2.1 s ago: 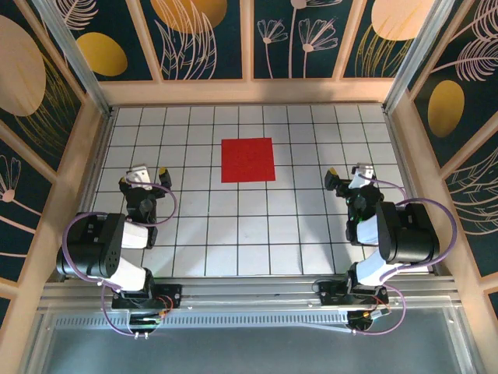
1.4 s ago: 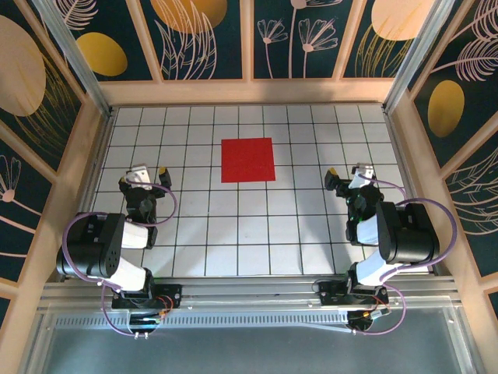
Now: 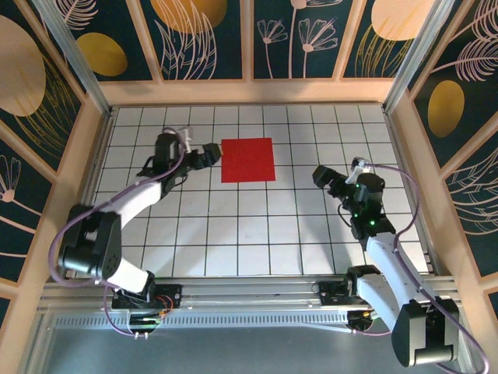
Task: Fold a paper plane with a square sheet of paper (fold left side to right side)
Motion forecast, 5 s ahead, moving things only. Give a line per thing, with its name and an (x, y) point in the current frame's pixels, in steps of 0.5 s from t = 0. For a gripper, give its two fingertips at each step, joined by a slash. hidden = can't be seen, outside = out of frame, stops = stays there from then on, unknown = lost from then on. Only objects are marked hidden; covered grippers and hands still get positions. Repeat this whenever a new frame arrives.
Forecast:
red square paper: (248, 160) (249, 162) (249, 164) (250, 183) (251, 197) (249, 202) (249, 203) (250, 202) (250, 201) (248, 201) (257, 191)
robot's left gripper: (197, 155)/(217, 149) (237, 152)/(256, 147) (244, 158)/(263, 154) (245, 181)/(265, 179) (244, 199)/(264, 194) (232, 192)/(250, 187) (232, 209)/(240, 206) (232, 212)/(237, 210) (235, 210)/(239, 208) (228, 205)/(236, 202) (197, 187)/(210, 180)
robot's right gripper: (318, 168)/(339, 176) (310, 171)/(332, 181) (313, 175)/(336, 185) (311, 175)/(332, 184) (289, 180)/(311, 186) (269, 180)/(293, 182) (251, 180)/(275, 179) (249, 187)/(273, 185) (248, 197)/(267, 194) (253, 198)/(262, 197) (259, 188)/(264, 188)

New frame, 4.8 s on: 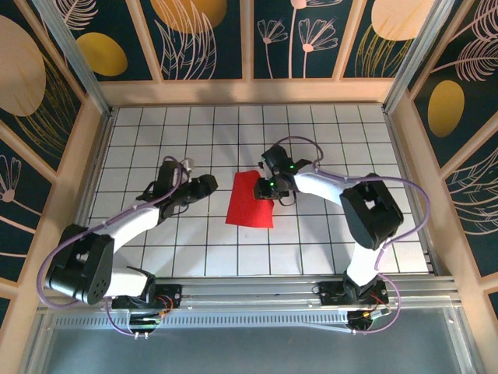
red square paper: (251, 199) (264, 177) (251, 183) (249, 172) (252, 178) (251, 196) (250, 205) (250, 206) (254, 205) stops
robot's left gripper: (205, 189)/(216, 183) (205, 178)/(215, 175) (215, 162)/(219, 171) (230, 171)/(230, 174) (235, 173)/(235, 173) (233, 204)/(233, 204) (231, 206)/(231, 206) (231, 207)/(233, 206) (233, 199)/(241, 195) (246, 196)/(255, 193) (248, 199)/(252, 198)
robot's right gripper: (257, 196)/(264, 195) (263, 173)/(266, 173) (252, 183)/(253, 181) (254, 171)/(255, 170) (280, 155)/(294, 154) (292, 185)/(303, 189) (272, 195)/(275, 195) (270, 200)/(272, 200) stops

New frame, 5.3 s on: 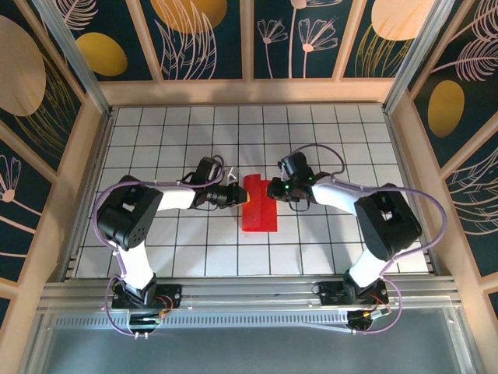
robot's left gripper: (248, 200)/(249, 200) (248, 200)/(249, 200) (248, 200)/(250, 200) (239, 195)/(247, 193) (245, 202)/(255, 200) stops
robot's right gripper: (269, 193)/(273, 194) (262, 194)/(271, 197) (257, 199)/(260, 200) (266, 201)/(266, 201) (269, 202)/(269, 202) (270, 202)/(270, 202) (272, 196)/(281, 198) (291, 194)/(303, 198) (292, 197)/(304, 201) stops

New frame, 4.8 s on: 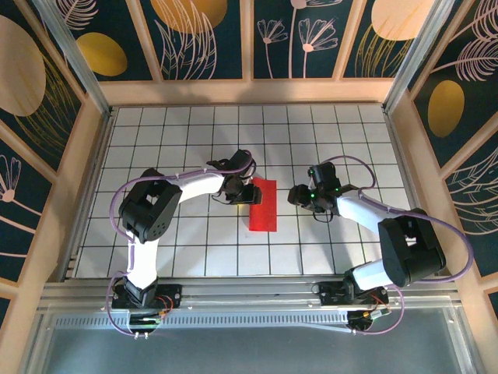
robot's left gripper: (246, 203)/(257, 203) (246, 203)/(258, 203) (246, 203)/(257, 203) (246, 203)/(258, 203) (246, 203)/(258, 204) (246, 204)/(258, 204) (246, 203)/(258, 204) (246, 203)/(258, 203) (246, 195)/(257, 195) (261, 203)/(262, 203) (254, 203)/(254, 203)
robot's right gripper: (291, 198)/(303, 202) (291, 198)/(303, 203) (290, 200)/(302, 204) (284, 203)/(295, 206) (285, 202)/(296, 206) (284, 201)/(296, 205) (273, 205)/(275, 206) (270, 207)/(270, 207) stops

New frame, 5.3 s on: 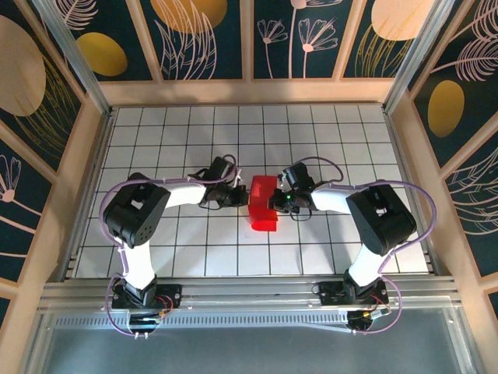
robot's left gripper: (247, 202)/(247, 202) (258, 205)/(258, 205) (257, 206)/(257, 206) (257, 206)/(257, 206) (257, 206)/(257, 206) (254, 213)/(254, 213) (250, 224)/(250, 224) (249, 227)/(249, 227) (248, 229)/(248, 229) (245, 235)/(245, 235) (249, 212)/(249, 212)
robot's right gripper: (270, 207)/(271, 207) (270, 207)/(271, 207) (270, 207)/(270, 207) (265, 196)/(265, 197) (260, 195)/(260, 195) stops

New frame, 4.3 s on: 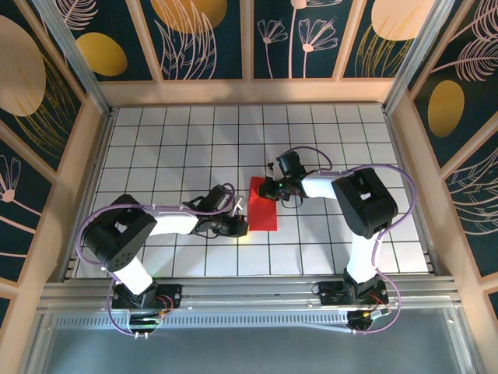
robot's left gripper: (247, 233)/(247, 233) (240, 228)/(240, 228) (252, 214)/(252, 214) (253, 215)/(253, 215) (255, 216)/(255, 216) (255, 215)/(255, 215) (256, 203)/(257, 203) (255, 200)/(255, 200) (253, 193)/(253, 193) (247, 182)/(247, 182) (247, 186)/(247, 186)
robot's right gripper: (260, 195)/(260, 195) (260, 194)/(260, 194) (260, 194)/(260, 194) (262, 189)/(264, 190) (265, 214)/(265, 214) stops

